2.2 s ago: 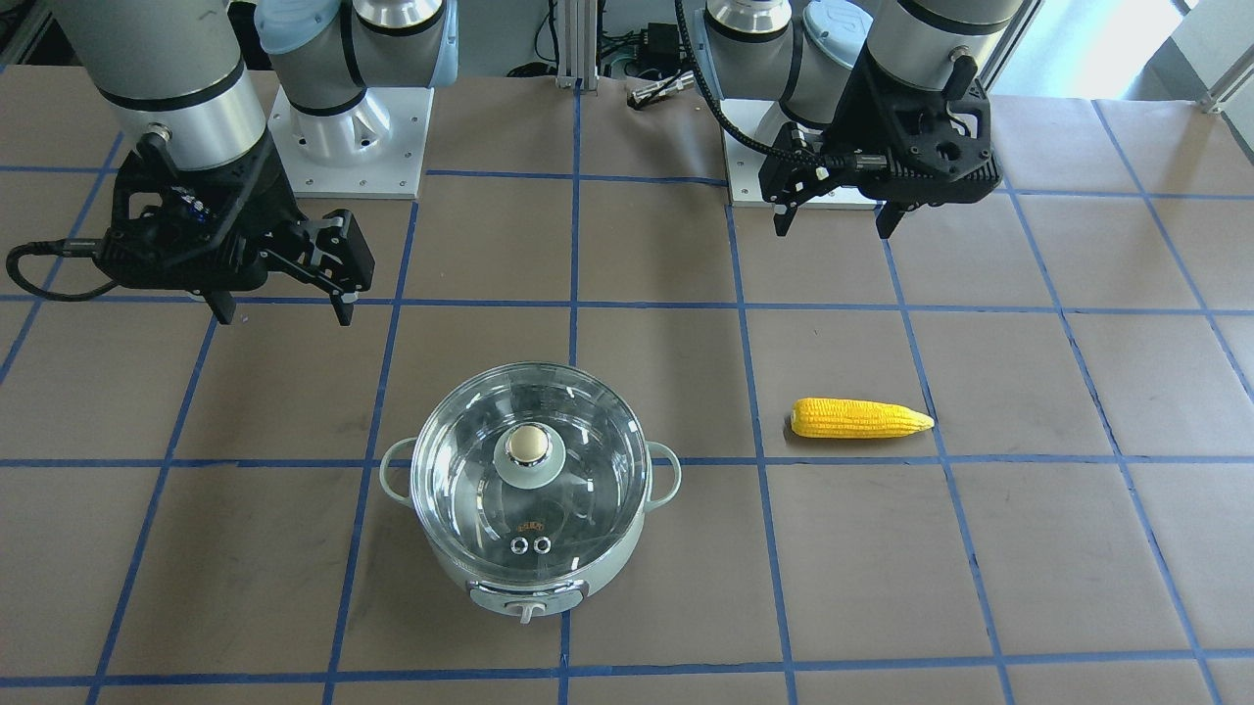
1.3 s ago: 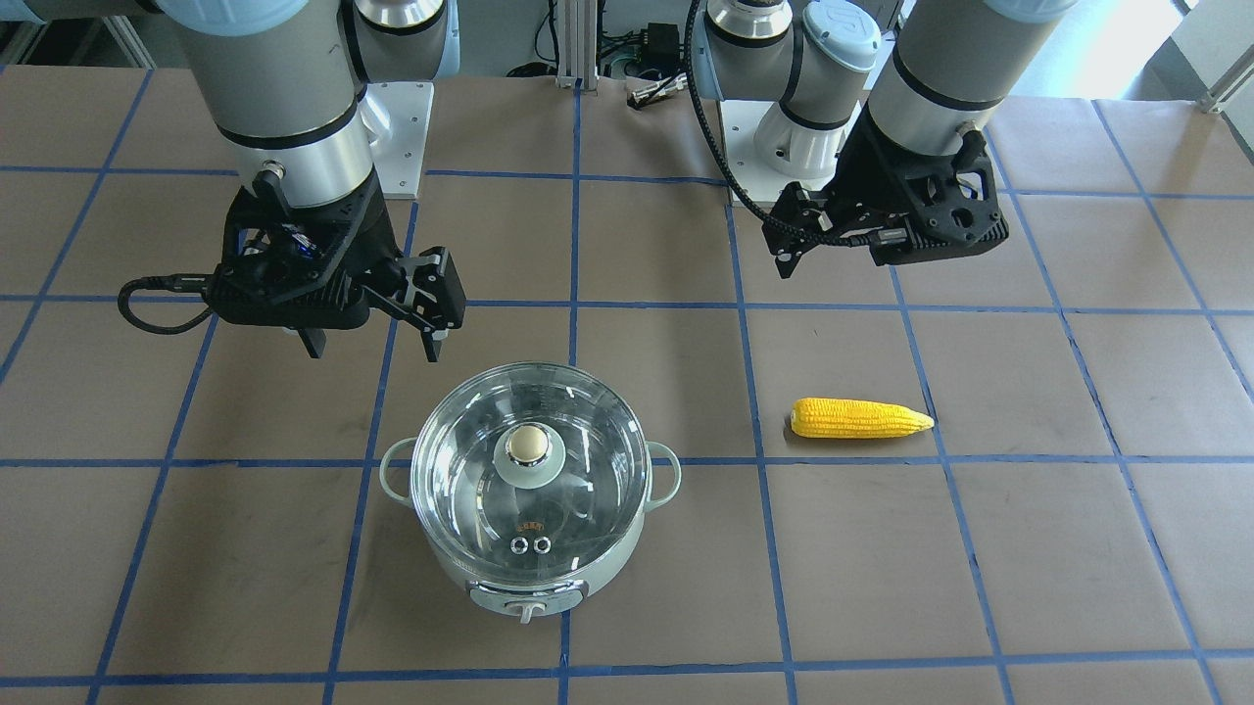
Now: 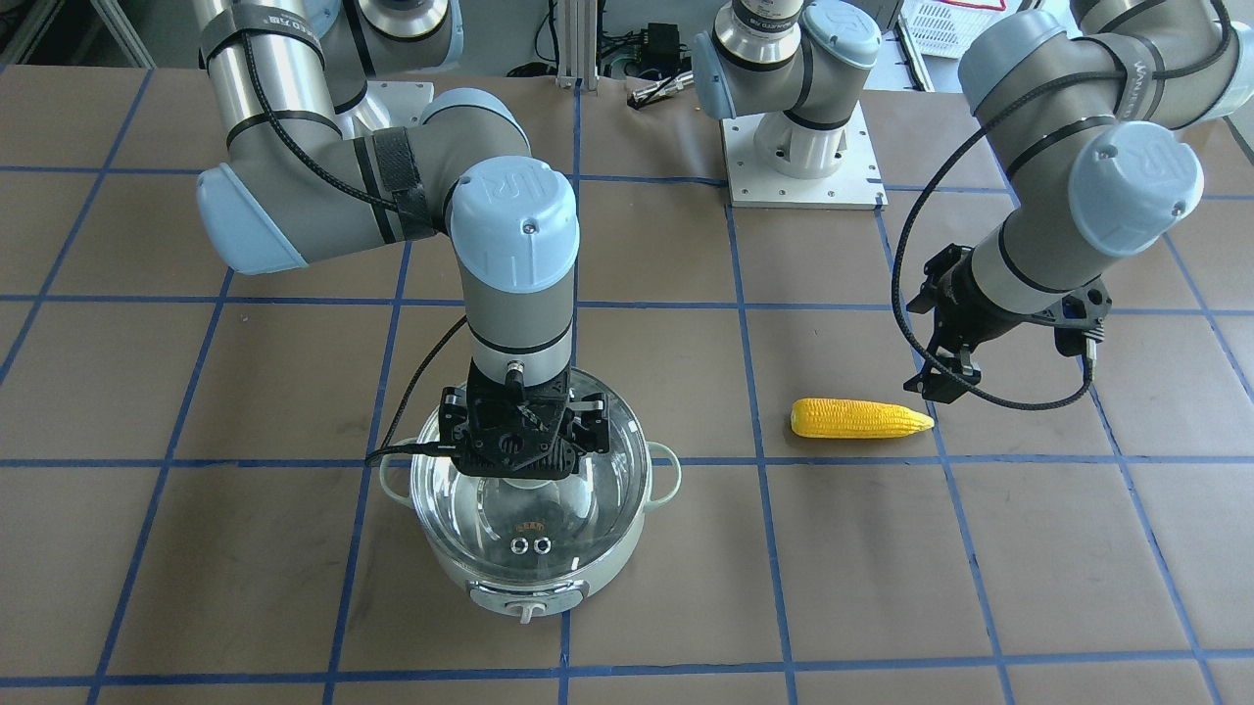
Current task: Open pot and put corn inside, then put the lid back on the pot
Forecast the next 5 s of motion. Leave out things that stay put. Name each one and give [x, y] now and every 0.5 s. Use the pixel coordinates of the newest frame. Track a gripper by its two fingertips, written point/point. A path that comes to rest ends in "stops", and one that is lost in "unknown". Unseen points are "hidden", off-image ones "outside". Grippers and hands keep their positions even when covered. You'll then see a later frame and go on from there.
glass pot lid: [529, 466] [529, 466] [526, 463] [453, 389] [381, 315] [333, 265] stops
yellow corn cob: [858, 419] [858, 419] [858, 419] [861, 418] [864, 418] [850, 416] [804, 411] [753, 411] [678, 433] [603, 456] [541, 473]
robot's left gripper: [913, 316]/[913, 388] [876, 369]/[884, 437] [853, 383]/[860, 448] [855, 383]/[863, 447] [865, 391]/[872, 435] [887, 409]/[891, 432] [878, 406]/[882, 433] [763, 402]/[763, 431] [644, 434]/[642, 462] [581, 458]/[580, 486] [562, 465]/[562, 493]
robot's right gripper: [571, 469]/[484, 465] [569, 470]/[489, 466] [551, 471]/[504, 469] [519, 440]/[468, 438] [391, 309]/[336, 305] [357, 257]/[302, 255] [352, 250]/[297, 251] stops

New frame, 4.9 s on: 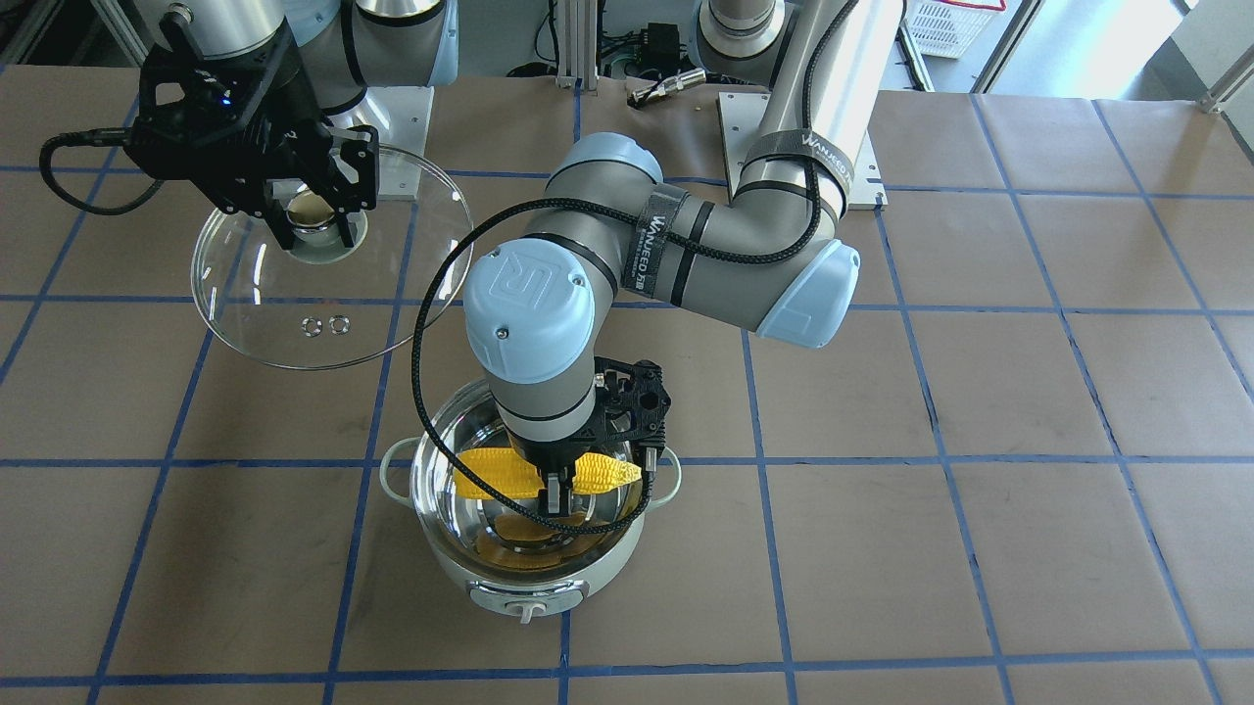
glass pot lid: [331, 257] [331, 257] [331, 257] [331, 257] [342, 271] [355, 288] [369, 305] [473, 400] [520, 447] [529, 461] [529, 464]
robot's left gripper: [565, 466]/[564, 493] [553, 464]/[553, 491] [555, 467]/[555, 494] [558, 460]/[558, 504] [559, 424]/[557, 505] [614, 405]/[594, 486] [755, 374]/[714, 442] [884, 327]/[810, 363] [905, 323]/[818, 342] [915, 322]/[822, 333] [918, 309]/[822, 317]
robot's right gripper: [352, 247]/[296, 249] [351, 248]/[295, 249] [351, 248]/[295, 249] [350, 247]/[295, 249] [350, 247]/[295, 249] [350, 250]/[294, 252] [377, 293]/[322, 292] [514, 409]/[462, 404] [548, 455]/[498, 451] [551, 469]/[503, 464] [551, 473]/[504, 468]

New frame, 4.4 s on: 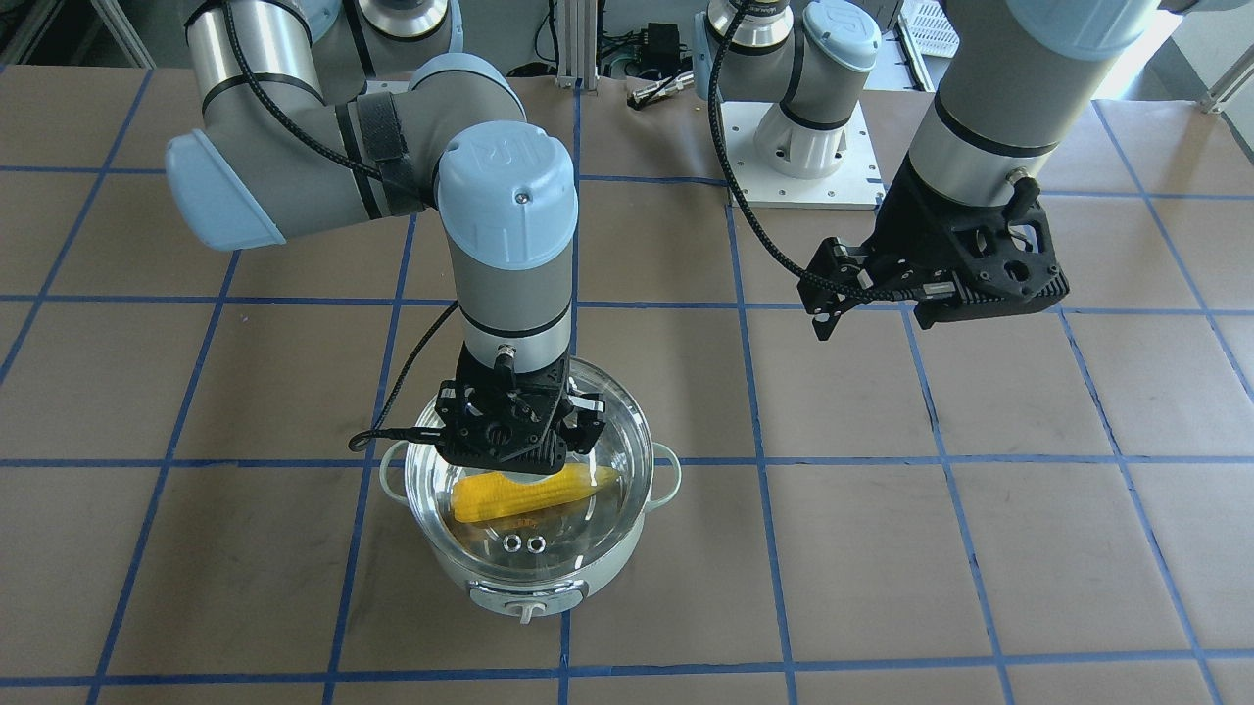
robot's left gripper: [915, 323]/[823, 334] [917, 311]/[822, 320] [917, 311]/[821, 318] [914, 316]/[819, 323] [915, 317]/[819, 324] [914, 319]/[819, 325] [914, 321]/[819, 328] [913, 323]/[818, 330] [912, 324]/[817, 331] [910, 324]/[816, 330] [894, 315]/[798, 320]
robot's right gripper: [550, 467]/[502, 462] [551, 473]/[504, 468] [551, 473]/[504, 469] [551, 474]/[504, 469] [550, 473]/[504, 468] [550, 473]/[504, 468] [550, 474]/[504, 469] [562, 473]/[492, 466] [542, 427]/[448, 418] [402, 274]/[298, 265] [358, 228]/[250, 225]

